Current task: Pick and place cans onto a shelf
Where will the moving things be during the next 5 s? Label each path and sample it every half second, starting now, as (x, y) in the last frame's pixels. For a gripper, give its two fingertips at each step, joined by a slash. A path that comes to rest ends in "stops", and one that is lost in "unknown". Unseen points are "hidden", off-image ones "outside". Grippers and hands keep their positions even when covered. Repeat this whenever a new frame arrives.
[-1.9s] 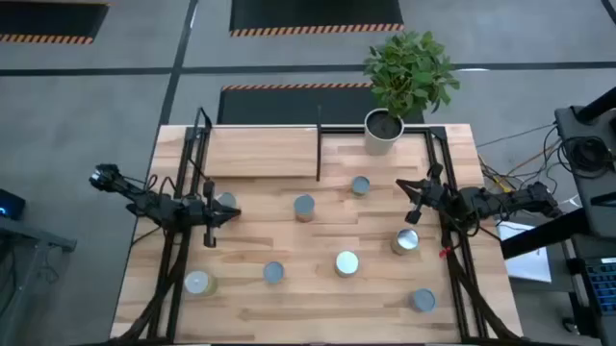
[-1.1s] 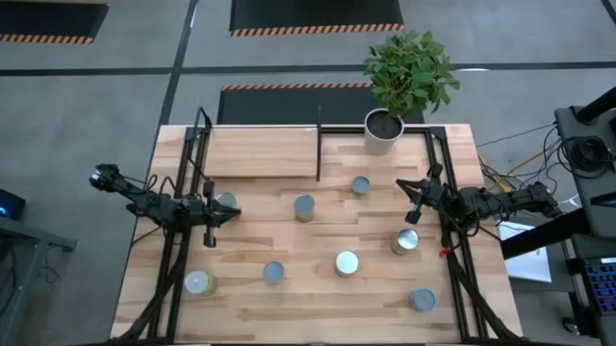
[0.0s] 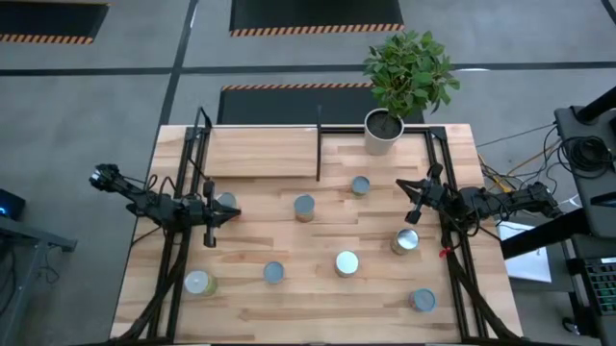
robot's left gripper: (240, 213)/(240, 213) (240, 212)/(240, 212) (218, 202)/(218, 202) (213, 212)/(213, 212) (234, 206)/(234, 206) (277, 221)/(277, 221) (295, 237)/(295, 237) (299, 231)/(299, 231) (301, 226)/(301, 226) (303, 210)/(306, 218) (303, 195)/(310, 216)
robot's right gripper: (392, 184)/(392, 184) (392, 184)/(392, 184) (392, 188)/(392, 188) (401, 177)/(401, 177) (405, 171)/(405, 171) (394, 176)/(394, 176) (396, 172)/(396, 172) (402, 166)/(402, 166) stops

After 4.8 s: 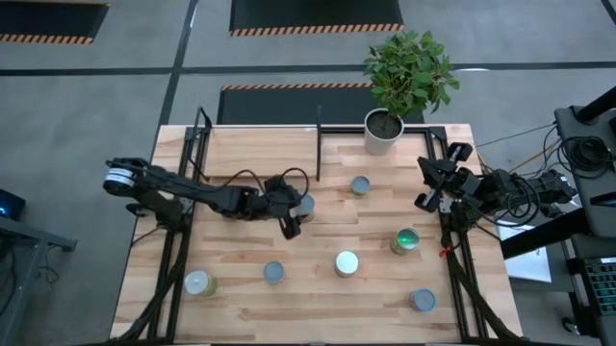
orange can: (304, 209) (304, 209) (297, 201) (279, 182) (259, 166) (246, 160) (246, 160) (246, 161) (246, 161) (242, 160) (237, 159)
robot's left gripper: (302, 196)/(309, 214) (303, 193)/(311, 213) (304, 195)/(309, 213) (291, 180)/(292, 201) (249, 147)/(258, 164) (243, 146)/(253, 161) (242, 145)/(253, 162) (242, 137)/(255, 155) (244, 154)/(246, 155) (242, 157)/(242, 157) (235, 159)/(235, 159)

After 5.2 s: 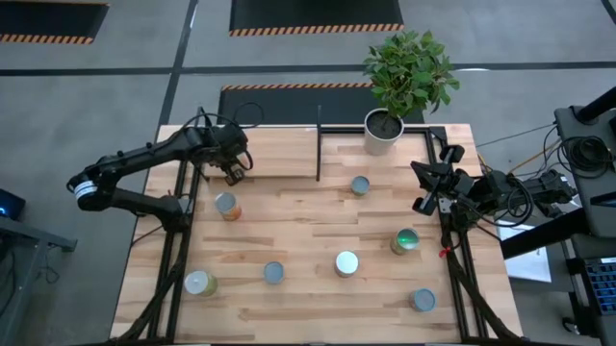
robot's left gripper: (232, 159)/(232, 159) (226, 157)/(226, 157) (223, 169)/(223, 169) (223, 165)/(223, 165) (220, 160)/(220, 160) (230, 156)/(230, 156) (229, 144)/(229, 144) (233, 146)/(233, 146) (235, 152)/(235, 152) (233, 150)/(233, 150) (257, 158)/(257, 158)

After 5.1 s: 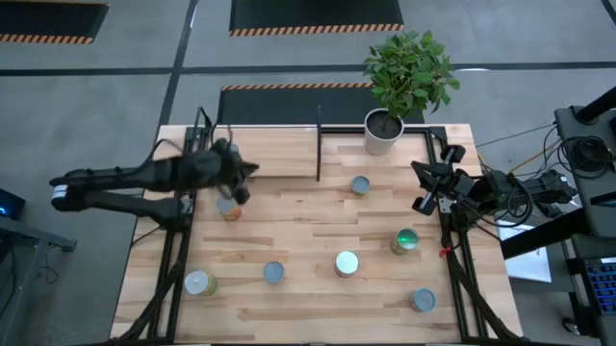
robot's left gripper: (259, 168)/(259, 168) (244, 174)/(244, 174) (242, 169)/(242, 169) (241, 165)/(241, 165) (236, 156)/(236, 156) (235, 155)/(235, 155) (235, 156)/(235, 156) (239, 170)/(239, 170) (245, 161)/(245, 161) (234, 150)/(234, 150) (227, 150)/(227, 150)

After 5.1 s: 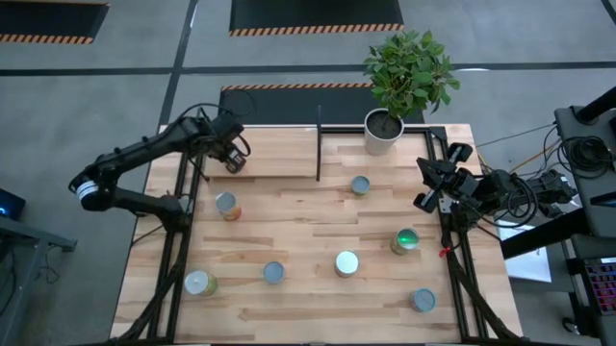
robot's left gripper: (227, 150)/(227, 150) (229, 151)/(229, 151) (222, 156)/(222, 156) (219, 155)/(219, 155) (239, 159)/(239, 159) (257, 212)/(257, 212) (251, 209)/(251, 209) stops
robot's right gripper: (401, 165)/(401, 165) (401, 165)/(401, 165) (401, 165)/(401, 165) (401, 165)/(401, 165) (401, 165)/(401, 165) (399, 167)/(399, 167) (379, 188)/(379, 188) (367, 220)/(367, 220) (348, 256)/(348, 256) (346, 265)/(346, 262) (346, 275)/(348, 252)

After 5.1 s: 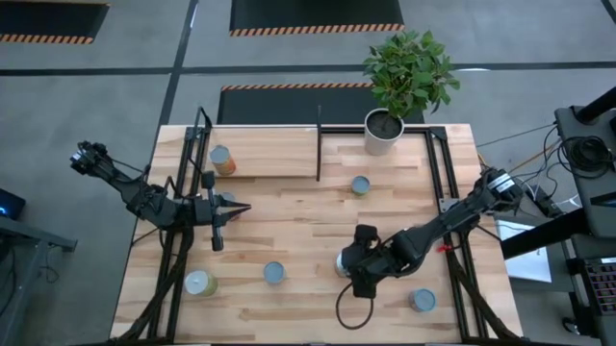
red can: (346, 264) (344, 272) (348, 270) (349, 269) (347, 266) (341, 255) (331, 227) (322, 208) (315, 208) (313, 209) (310, 211)
robot's left gripper: (250, 207)/(250, 207) (250, 207)/(250, 207) (250, 207)/(250, 207) (253, 209)/(253, 209) (253, 209)/(253, 209) (255, 211)/(255, 211) (267, 213)/(268, 213) (281, 209)/(286, 227) (293, 204)/(300, 230) (300, 204)/(309, 230) (304, 203)/(312, 227)
robot's right gripper: (346, 277)/(348, 252) (350, 278)/(352, 252) (347, 278)/(348, 252) (361, 276)/(361, 250) (358, 274)/(354, 249) (352, 268)/(348, 250) (340, 223)/(337, 207) (330, 202)/(325, 194) (326, 203)/(322, 194) (323, 205)/(322, 194) (317, 210)/(319, 197)

